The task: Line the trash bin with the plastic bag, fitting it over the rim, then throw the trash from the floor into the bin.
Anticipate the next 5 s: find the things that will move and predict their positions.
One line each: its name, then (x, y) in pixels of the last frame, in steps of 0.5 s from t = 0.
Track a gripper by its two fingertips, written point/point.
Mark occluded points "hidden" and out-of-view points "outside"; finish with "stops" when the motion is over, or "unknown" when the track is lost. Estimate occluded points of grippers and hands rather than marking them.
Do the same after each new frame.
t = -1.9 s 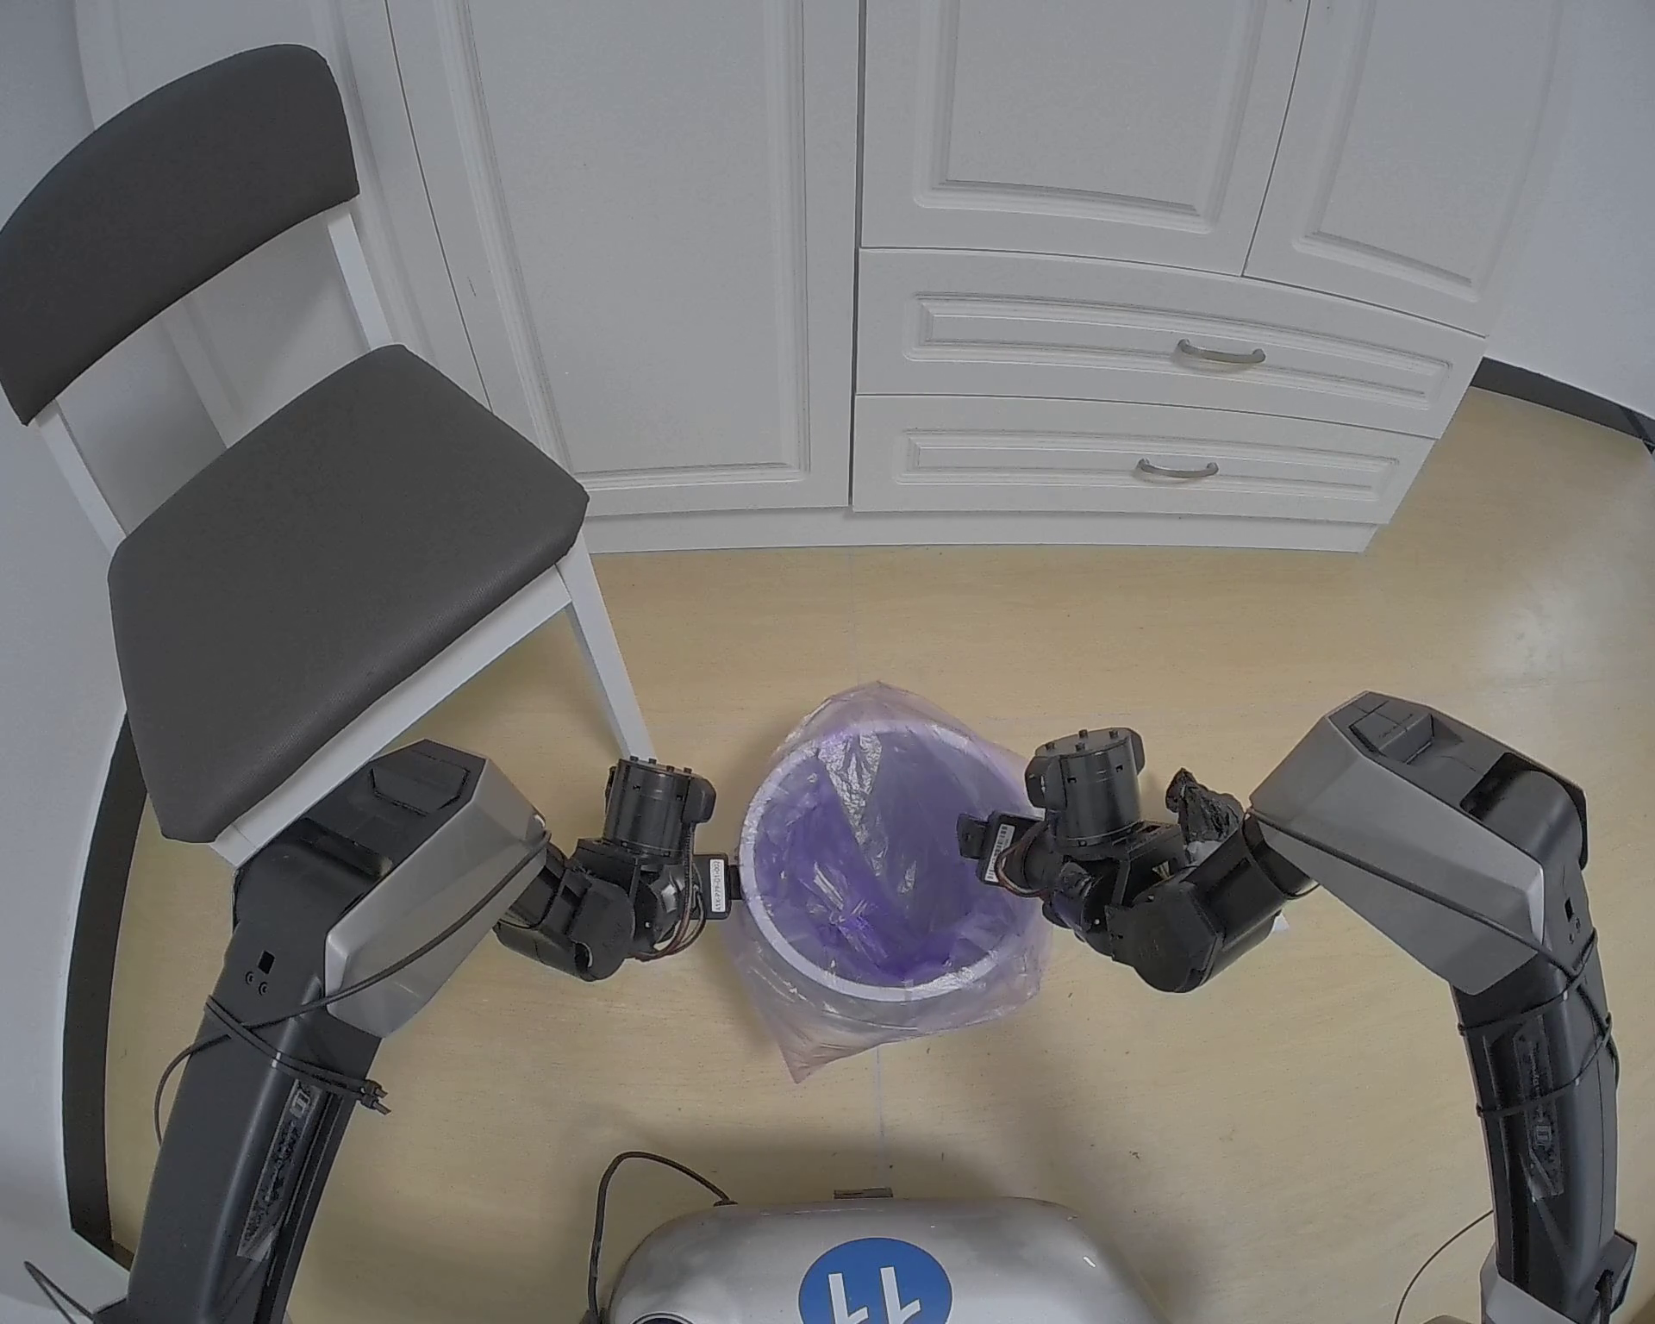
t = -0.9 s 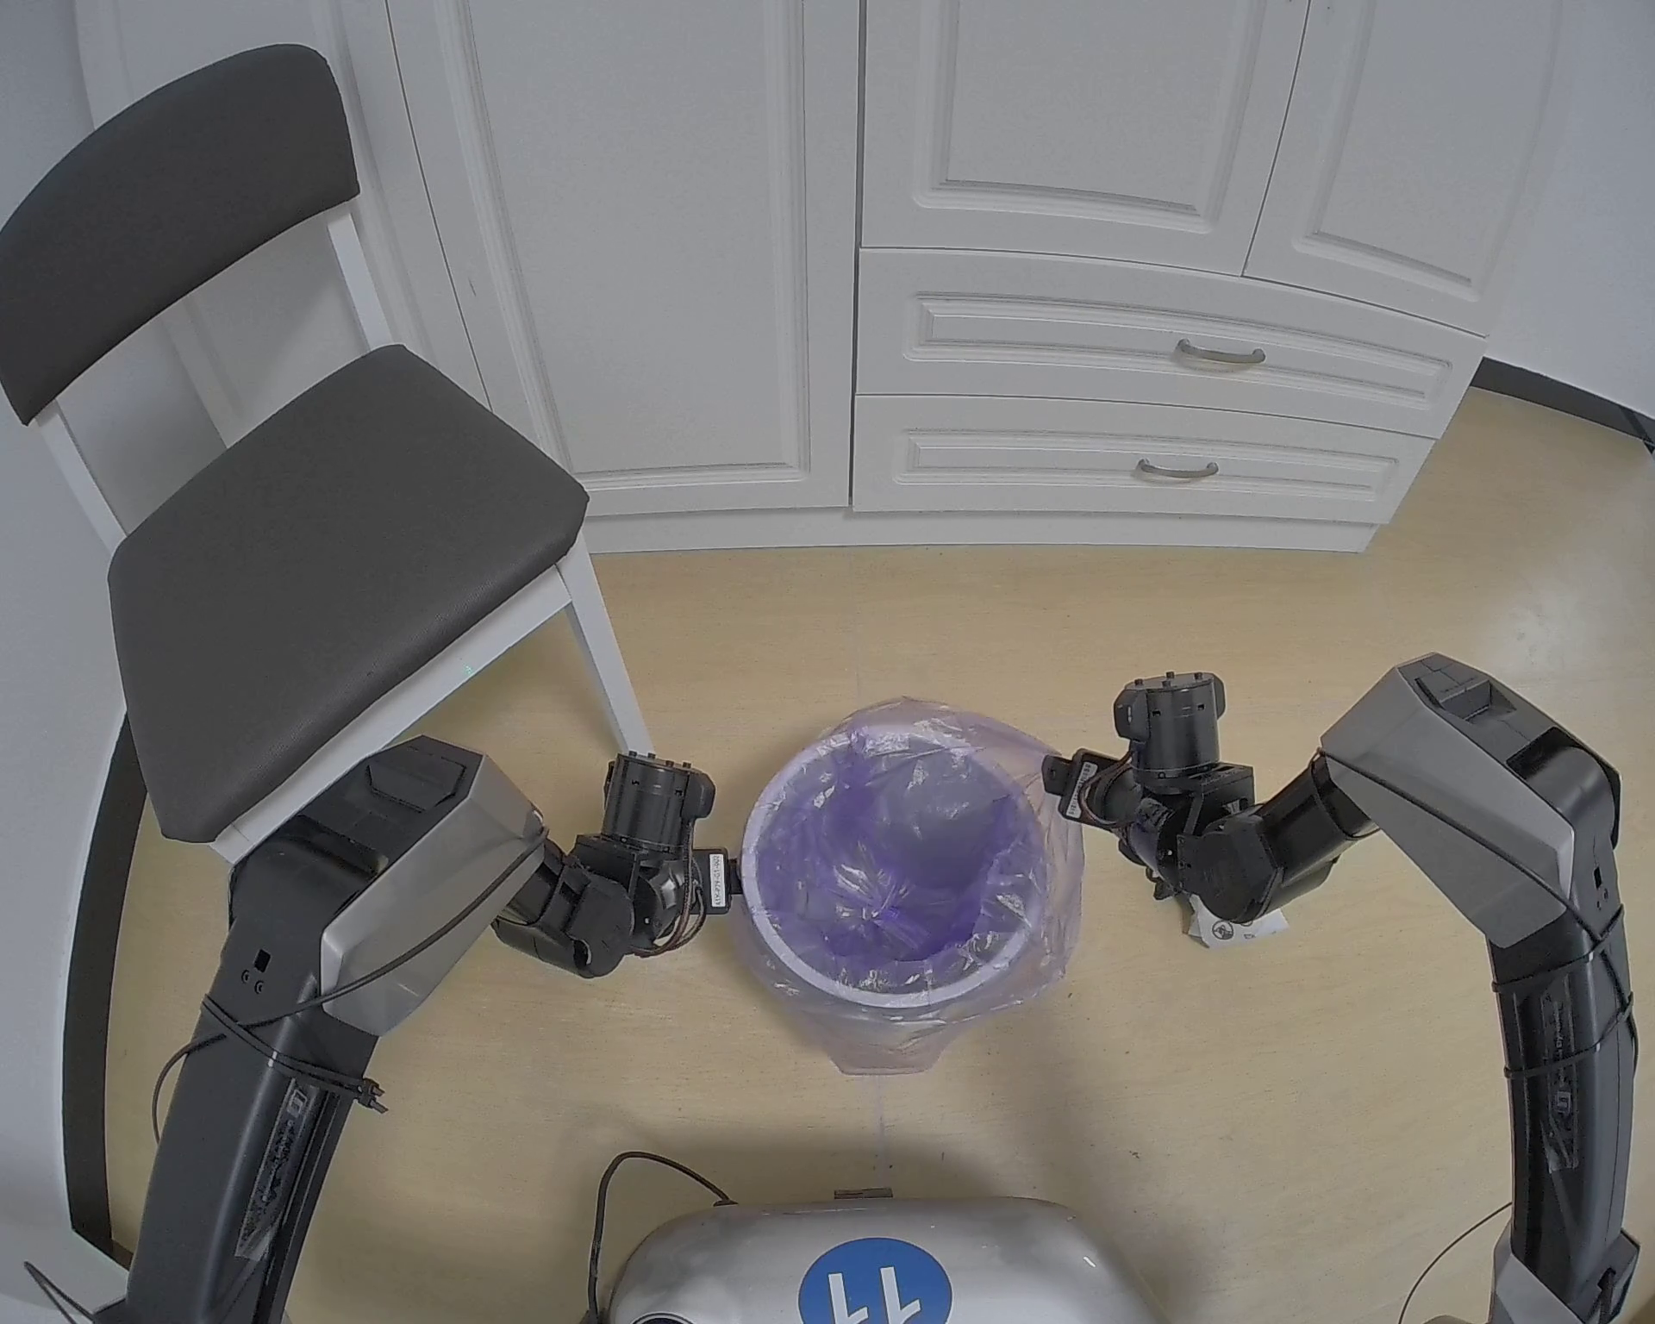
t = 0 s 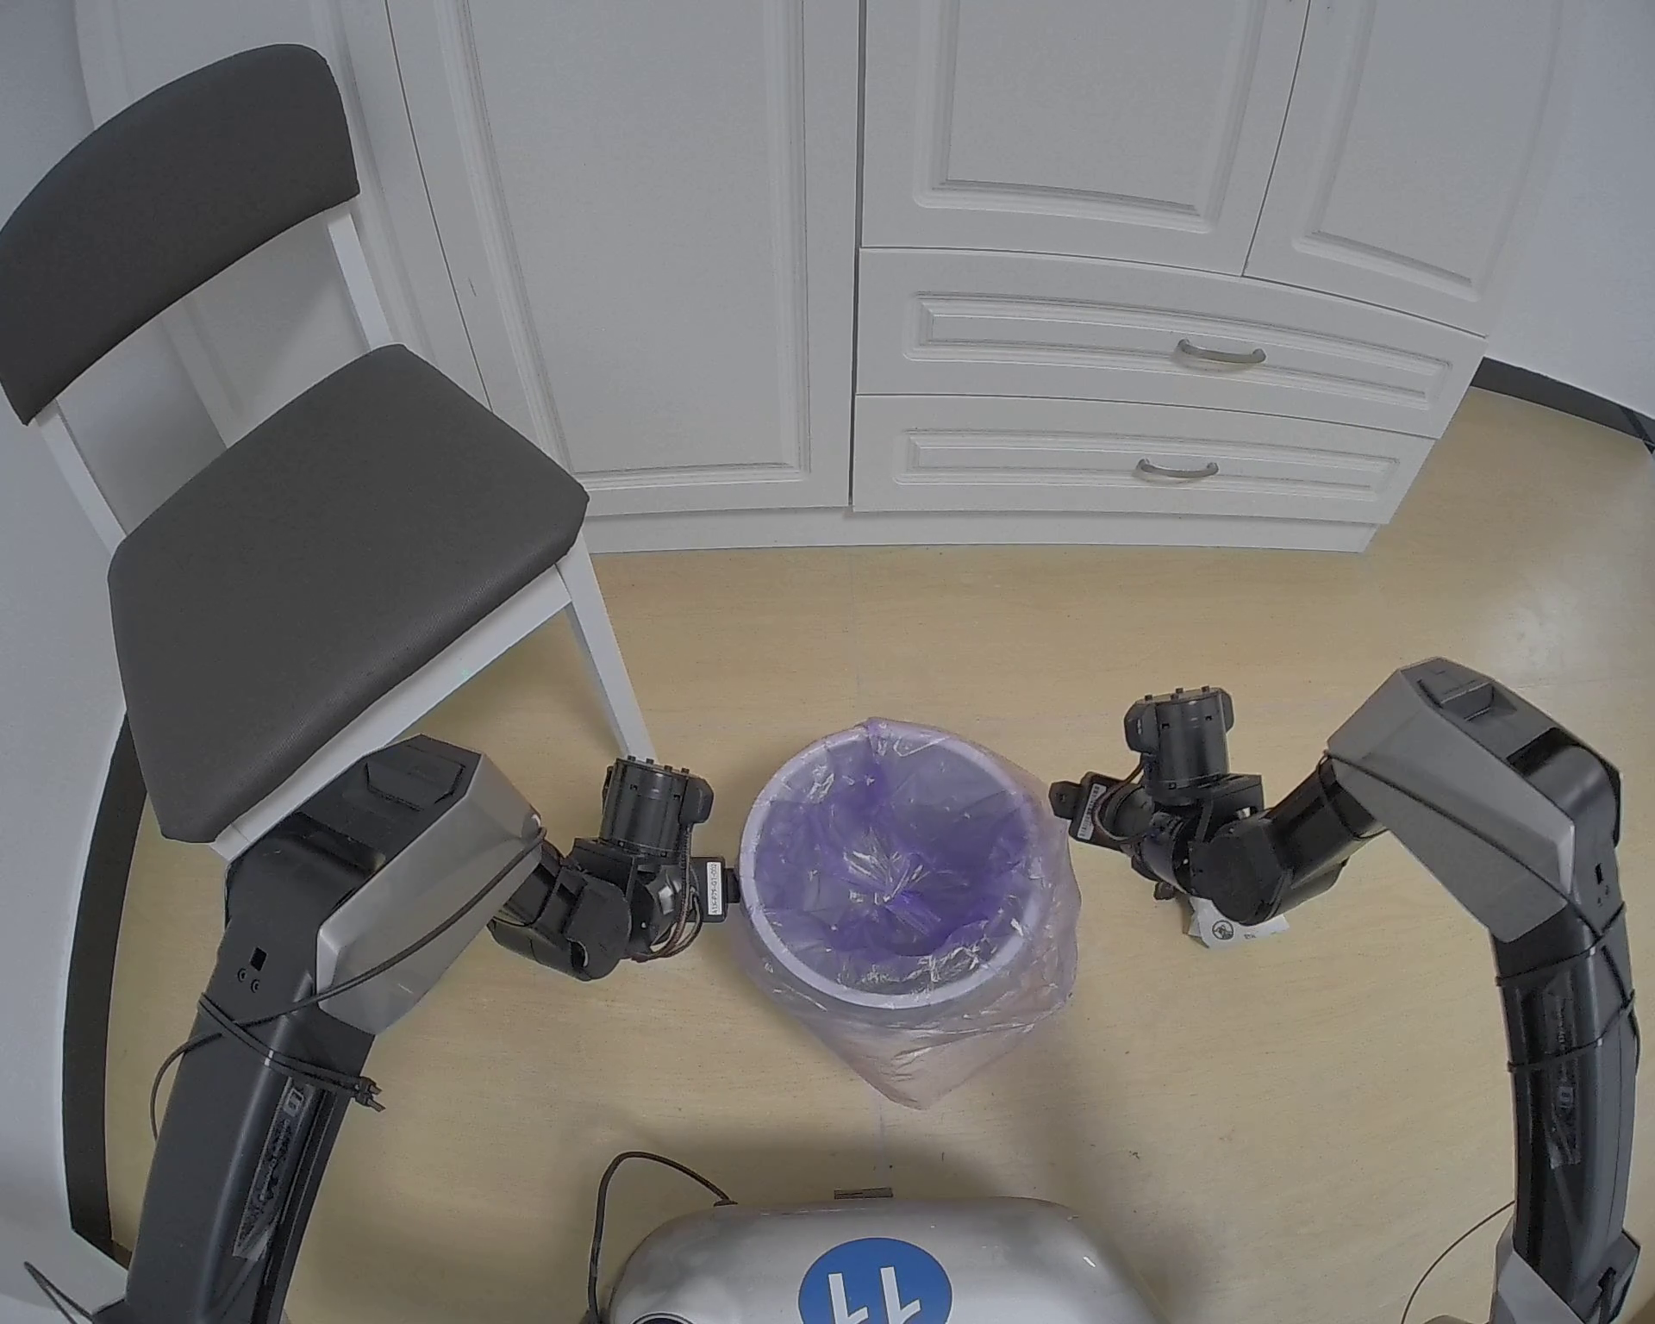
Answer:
robot's left gripper: (624, 879)/(730, 880) (618, 874)/(724, 874) (616, 866)/(721, 864) (621, 859)/(726, 856) (622, 867)/(727, 865) (622, 896)/(725, 899) (621, 899)/(724, 900) (592, 904)/(697, 910) (539, 868)/(652, 880) (501, 825)/(623, 847) (441, 839)/(574, 869)
robot's right gripper: (1060, 793)/(1159, 817) (1077, 918)/(1175, 906) (1043, 907)/(1138, 913) (1040, 914)/(1132, 931) (1032, 923)/(1125, 939) (1031, 924)/(1124, 941) (1032, 923)/(1125, 940) (1044, 903)/(1138, 922) (1100, 920)/(1193, 909) (1181, 851)/(1271, 825) (1247, 821)/(1338, 791)

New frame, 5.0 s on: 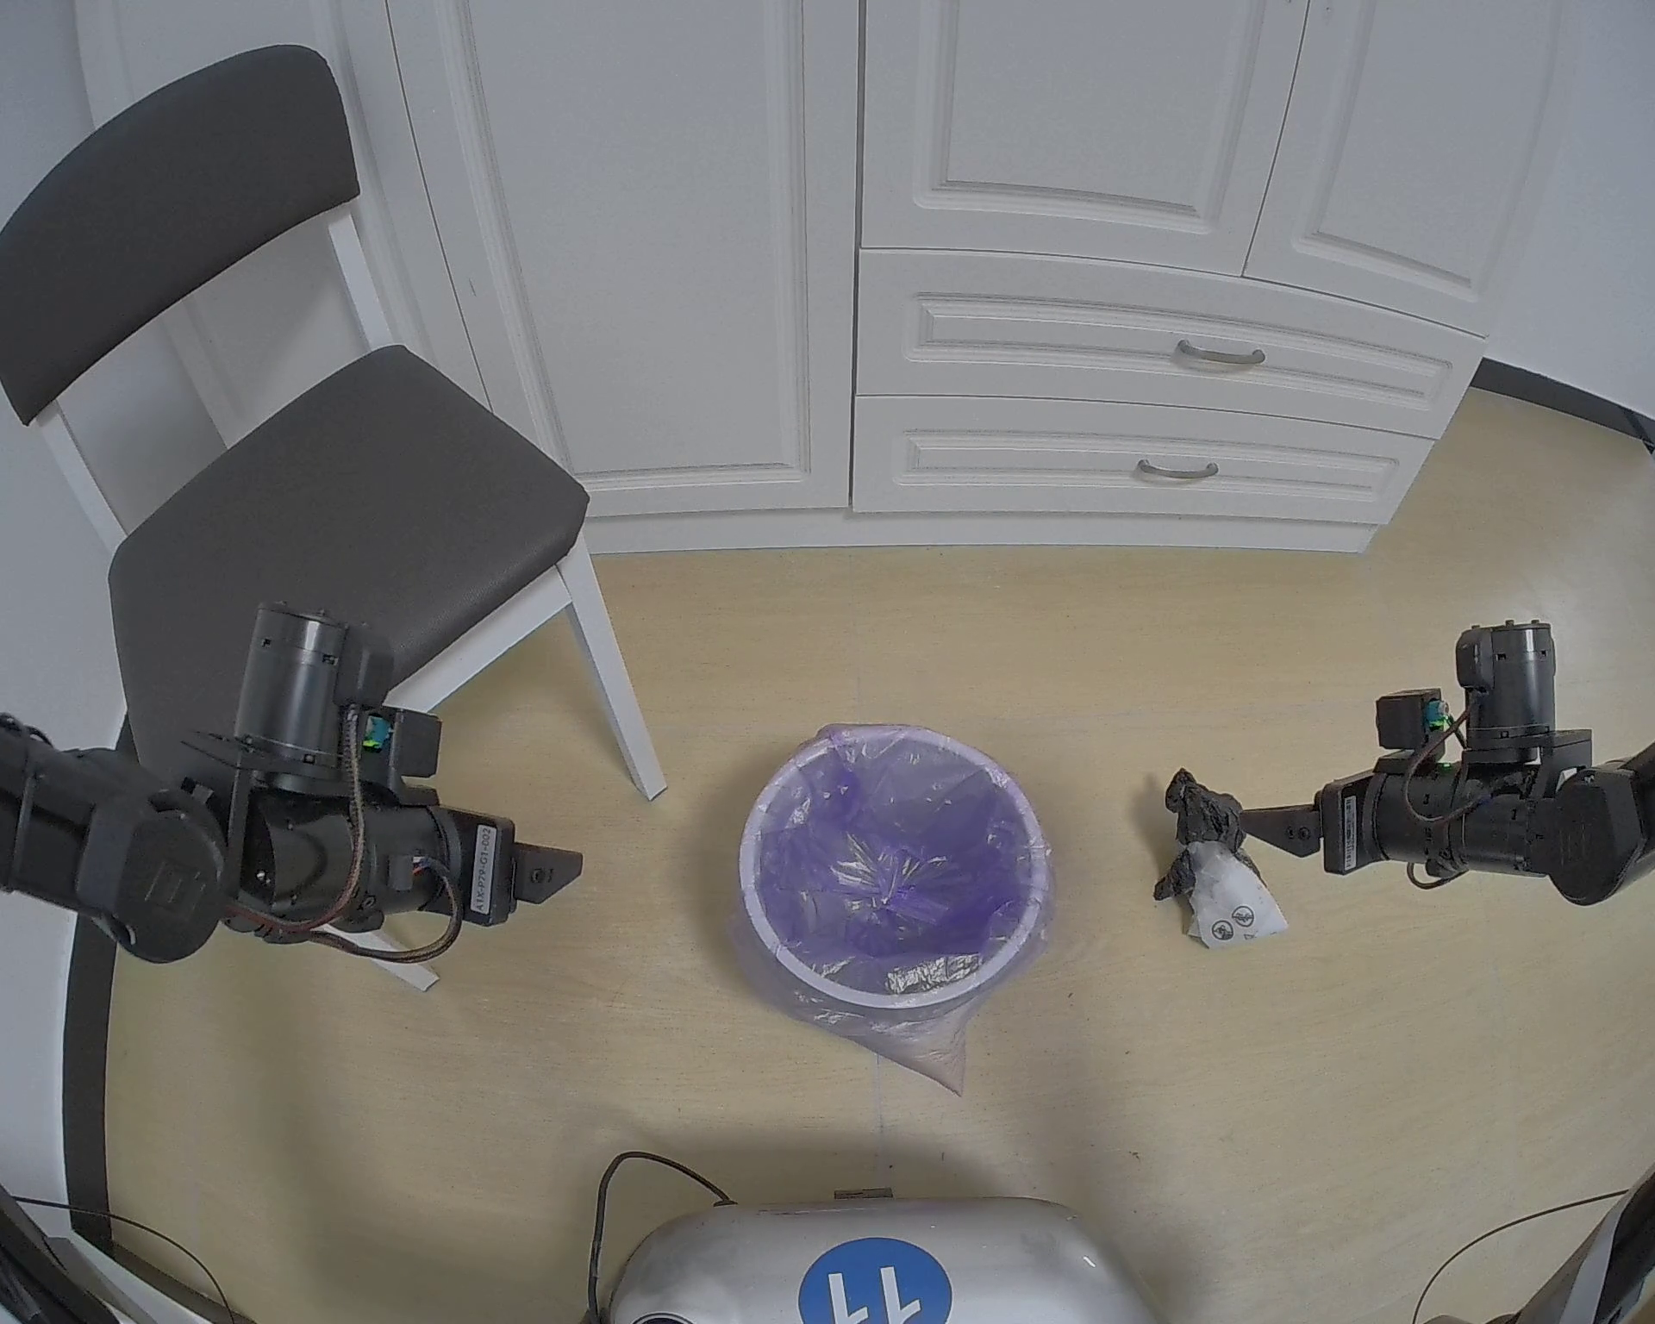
robot's left gripper: (441, 839)/(574, 869) (407, 831)/(549, 871) (348, 826)/(492, 871) (287, 827)/(430, 866) (275, 773)/(419, 802) (292, 771)/(438, 798) (269, 719)/(420, 732) (261, 713)/(412, 727) (252, 689)/(401, 696) (257, 692)/(407, 701) (263, 696)/(414, 705)
robot's right gripper: (1247, 821)/(1338, 791) (1309, 868)/(1399, 849) (1362, 910)/(1452, 895) (1377, 823)/(1462, 828) (1377, 796)/(1473, 806) (1401, 800)/(1500, 803) (1338, 701)/(1435, 713) (1260, 772)/(1355, 779) (1226, 836)/(1312, 845) (1191, 812)/(1267, 835) (1174, 823)/(1246, 846)

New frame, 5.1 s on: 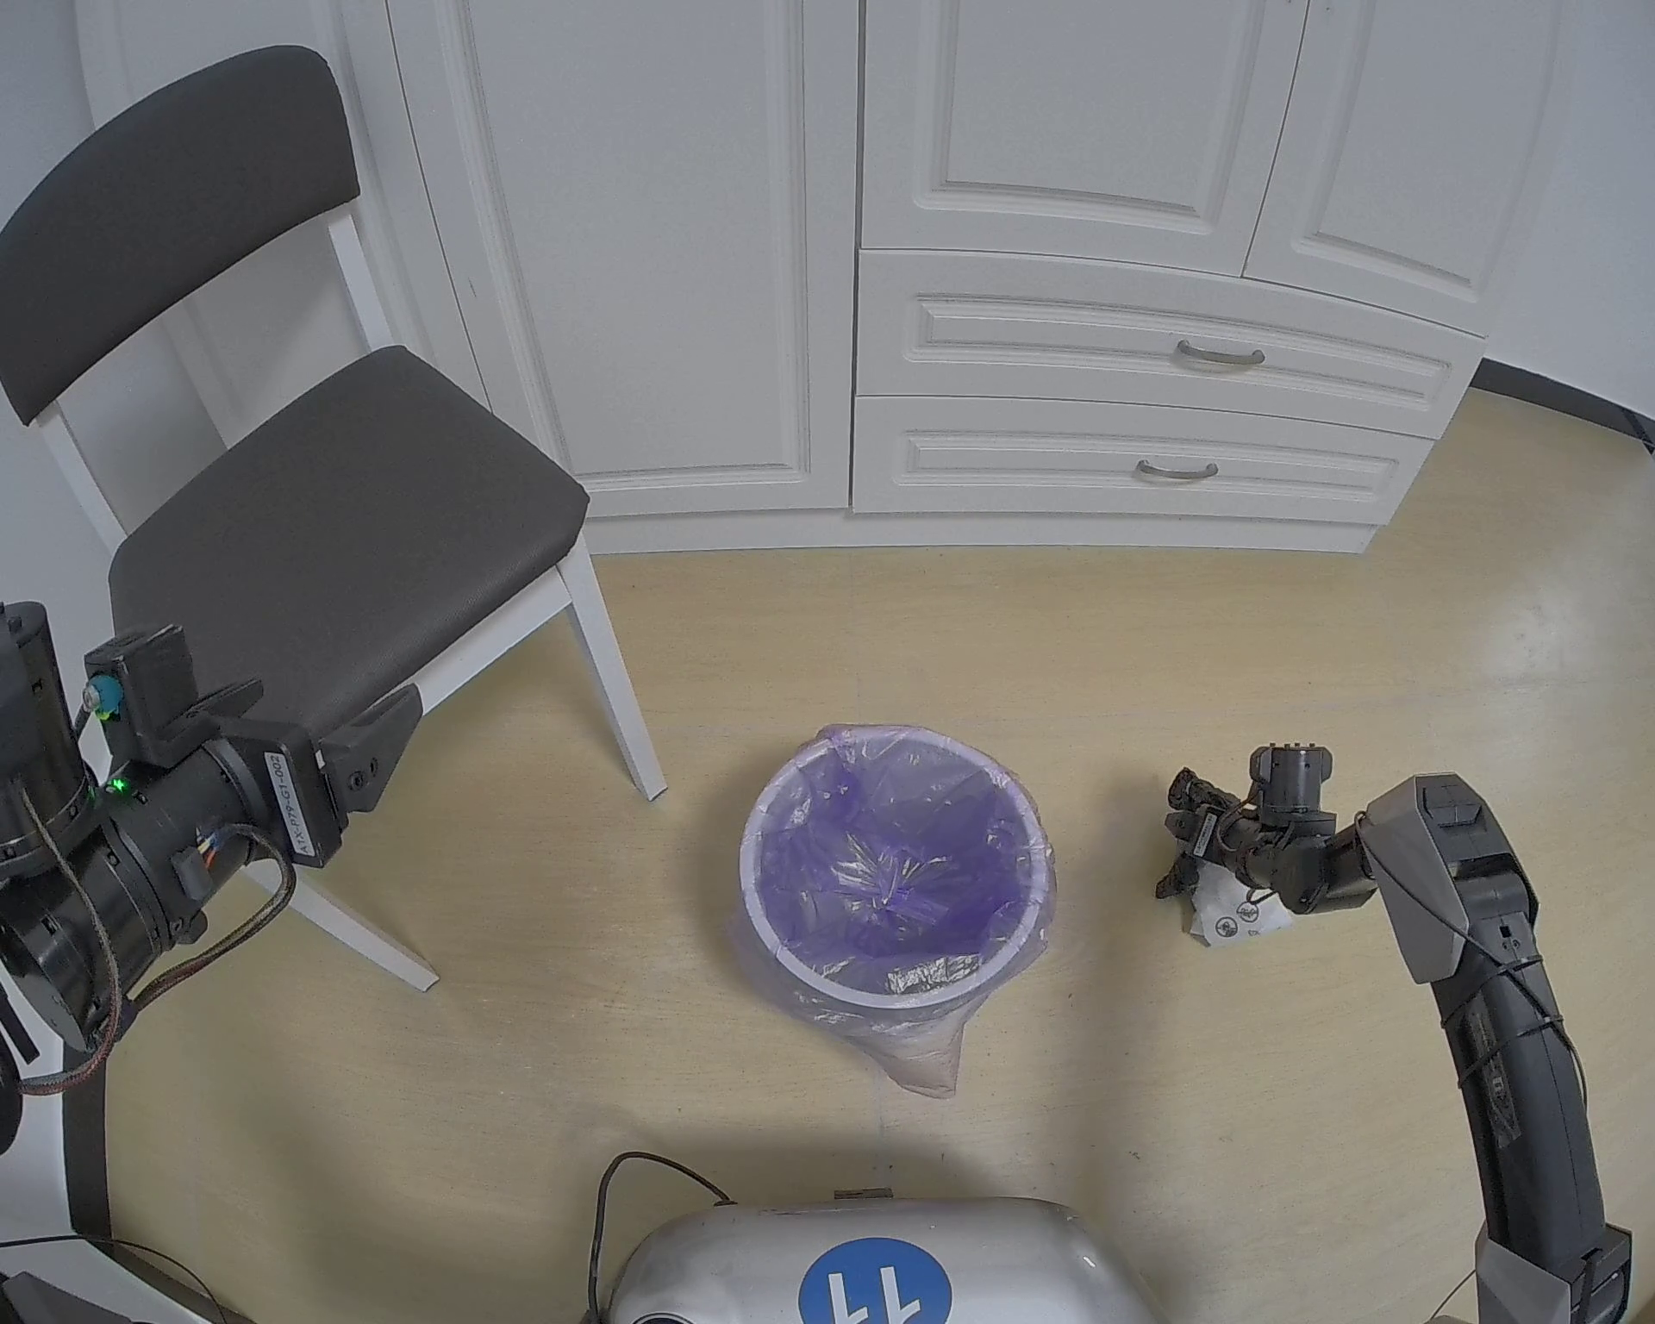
crumpled black and white trash: (1218, 866) (1219, 867) (1211, 868) (1203, 880) (1205, 907) (1204, 900) (1203, 883) (1228, 831) (1260, 771) (1254, 731) (1224, 704)
robot's left gripper: (263, 696)/(413, 706) (261, 689)/(411, 696) (273, 699)/(425, 711) (275, 702)/(427, 715) (278, 701)/(436, 728) (269, 702)/(429, 735) (276, 713)/(437, 748) (273, 707)/(433, 741) (267, 704)/(427, 736) (254, 703)/(413, 741) (225, 712)/(383, 769)
robot's right gripper: (1175, 822)/(1246, 845) (1176, 835)/(1247, 858) (1210, 847)/(1218, 850) (1210, 838)/(1216, 840) (1205, 891)/(1211, 892) (1206, 876)/(1212, 878) (1204, 871)/(1209, 872) (1227, 859)/(1233, 860) (1262, 762)/(1268, 763) (1260, 661)/(1267, 663) (1207, 651)/(1215, 652)

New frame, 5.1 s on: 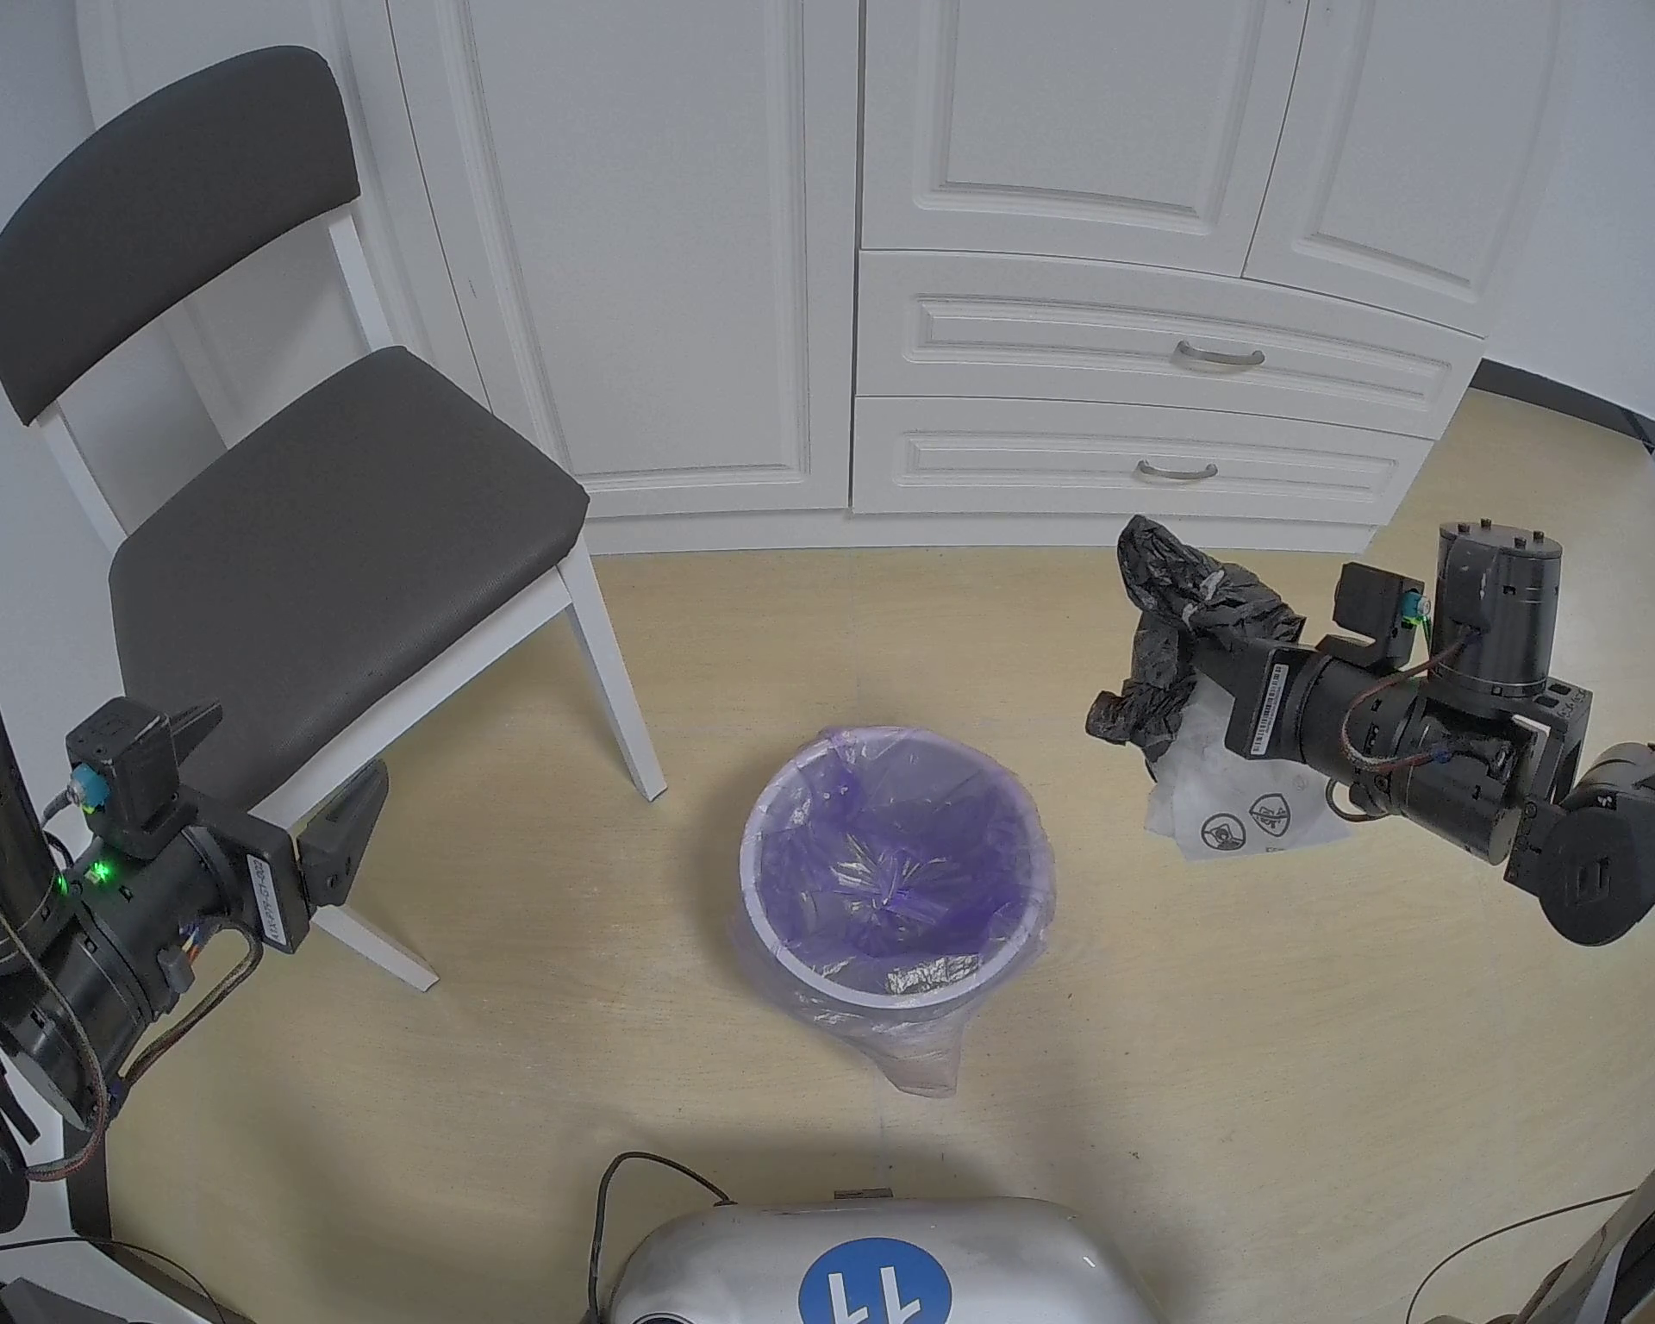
crumpled black and white trash: (1218, 698) (1127, 701) (1026, 715) (904, 773) (888, 821) (884, 835) (889, 827) (881, 843) (870, 866) (859, 890) (864, 882)
robot's left gripper: (223, 719)/(381, 778) (218, 716)/(375, 773) (225, 719)/(382, 780) (234, 714)/(391, 775) (255, 711)/(412, 764) (249, 712)/(405, 763) (251, 715)/(407, 766) stops
robot's right gripper: (1202, 655)/(1210, 656) (1150, 658)/(1158, 659) (1021, 677)/(1029, 677) (898, 725)/(906, 725) (886, 774)/(893, 774) (884, 853)/(891, 853) (888, 801)/(895, 801) (869, 784)/(893, 785) (834, 787)/(927, 788) (848, 807)/(949, 787) (885, 743)/(999, 707)

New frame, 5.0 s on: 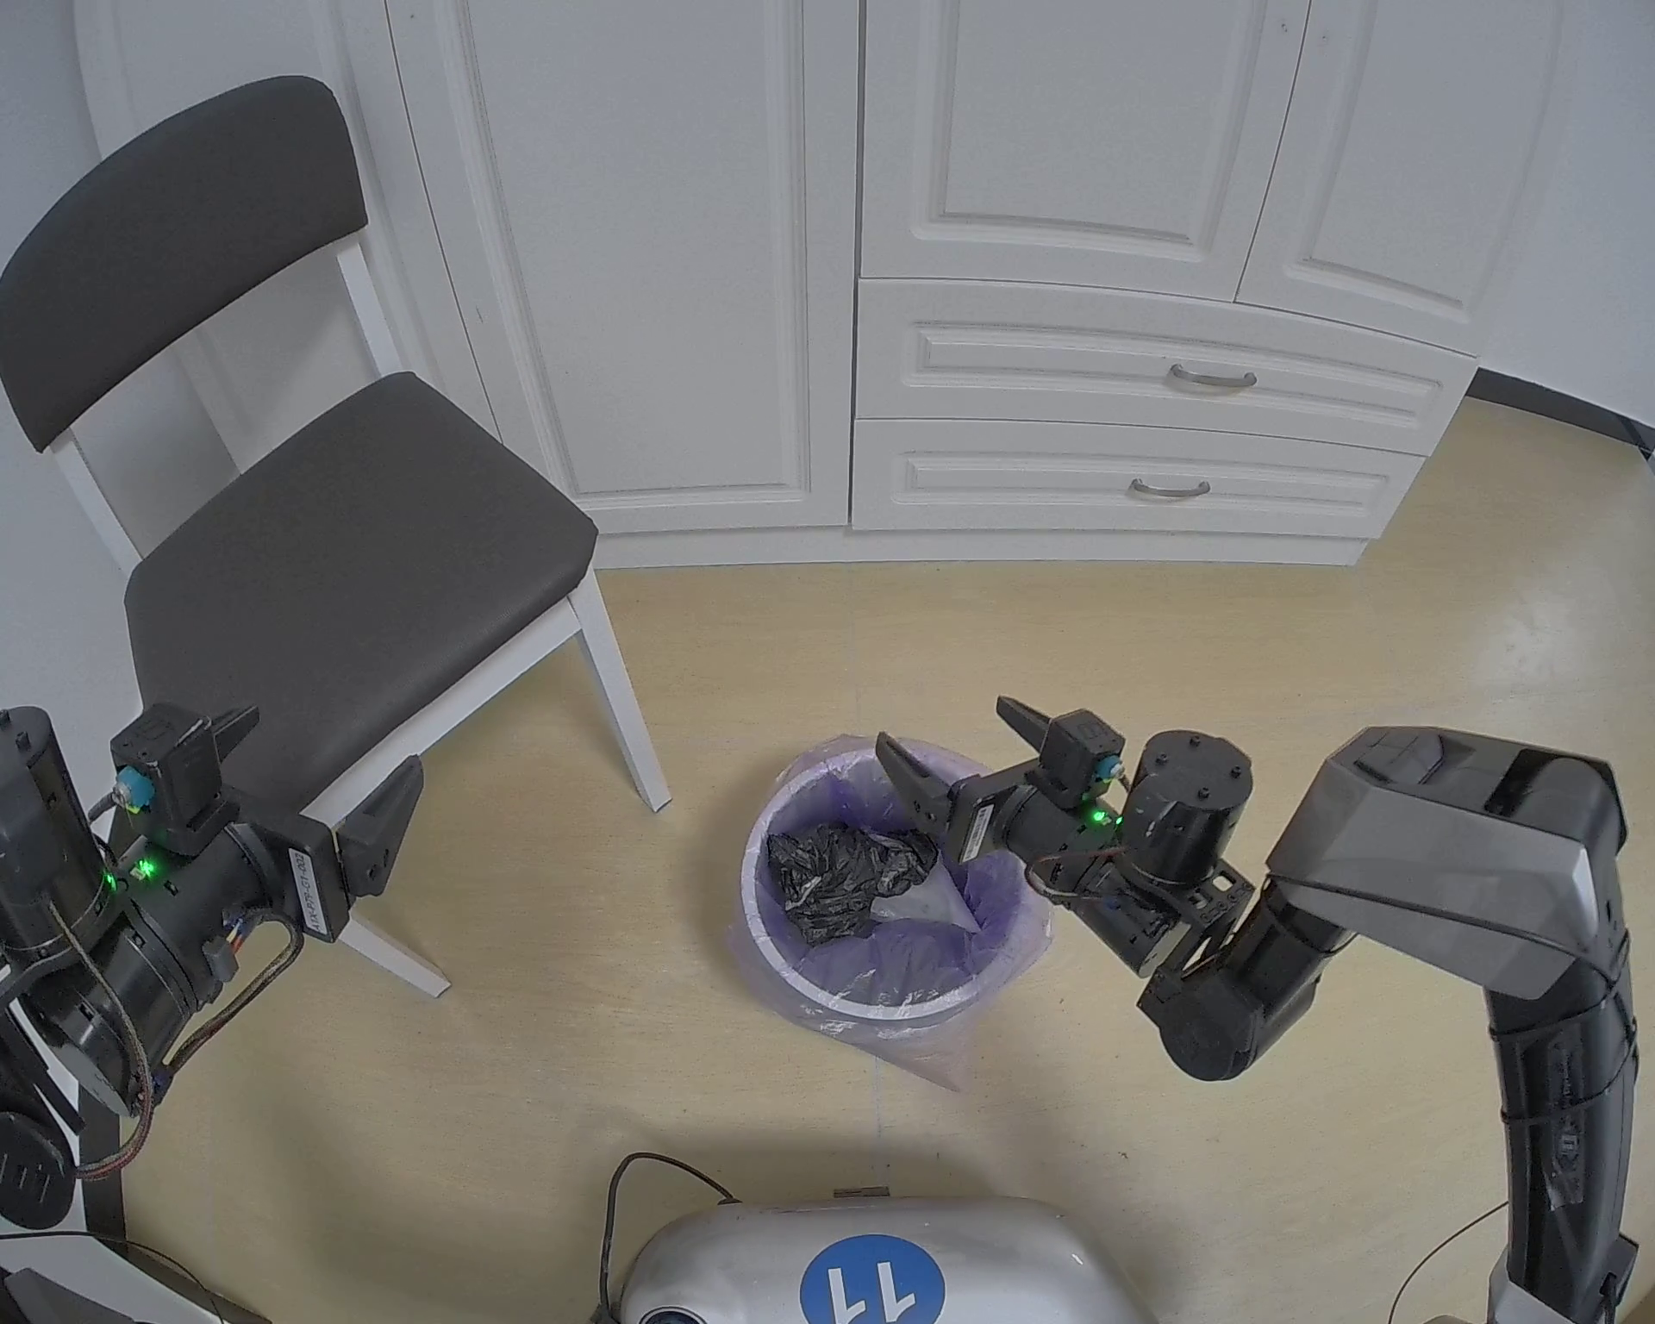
robot's left gripper: (259, 722)/(415, 774) (267, 712)/(422, 755) (234, 733)/(381, 764) (127, 716)/(266, 729) (2, 726)/(131, 749) outside/(19, 800) outside outside/(13, 1034) (2, 1065)/(114, 1108) (36, 1096)/(150, 1139) (79, 1118)/(203, 1183)
robot's right gripper: (885, 743)/(999, 707) (977, 650)/(1096, 618) (1234, 748)/(1334, 740) (1415, 738)/(1509, 739) (1555, 729)/(1627, 715) (1625, 903)/outside outside outside (1626, 1053)/outside (1546, 1122)/(1628, 1059) (1531, 1143)/(1616, 1063)

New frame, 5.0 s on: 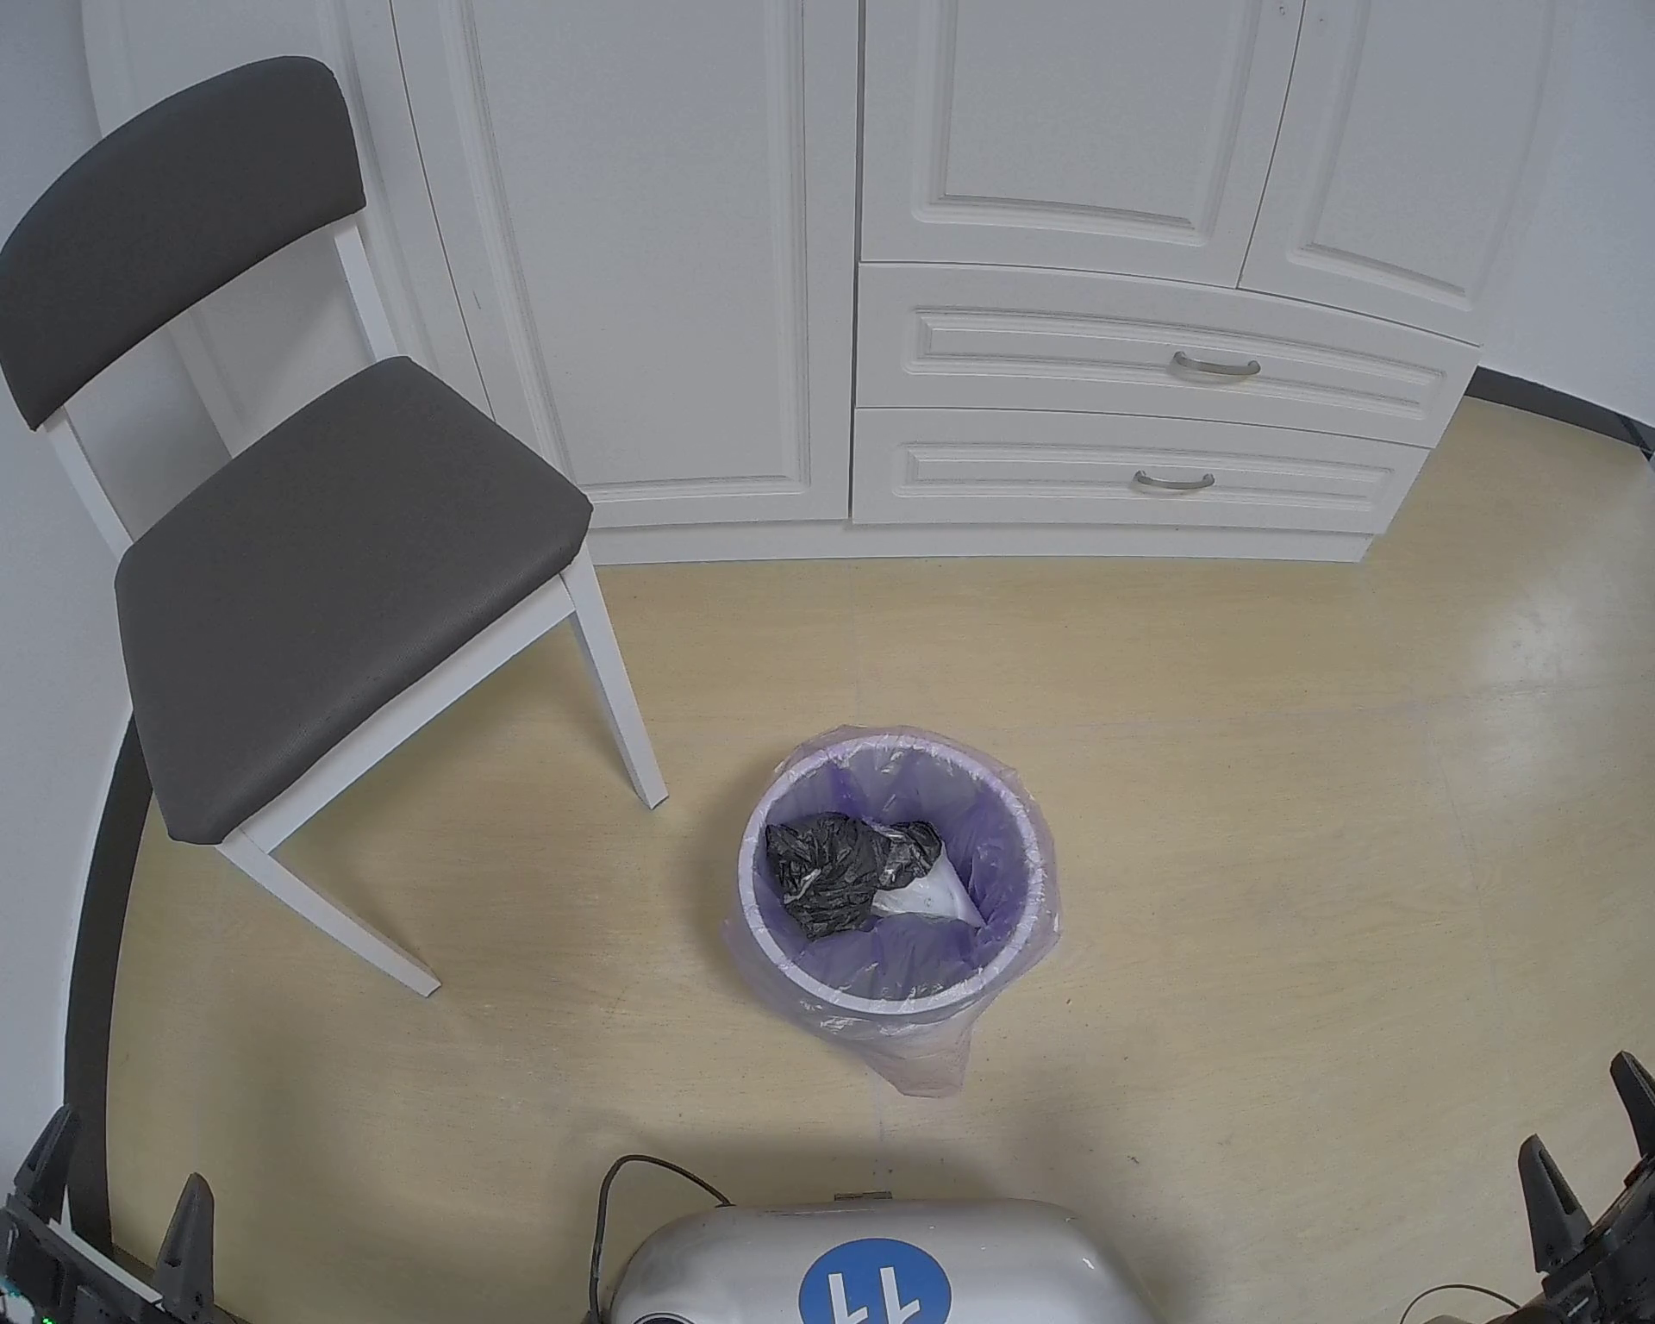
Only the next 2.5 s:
robot's right gripper: (1531, 1143)/(1616, 1063) (1504, 1184)/(1599, 1069) (1539, 1134)/(1617, 1063) (1526, 1152)/(1606, 1069) (1535, 1136)/(1619, 1061) (1545, 1121)/(1637, 1058)

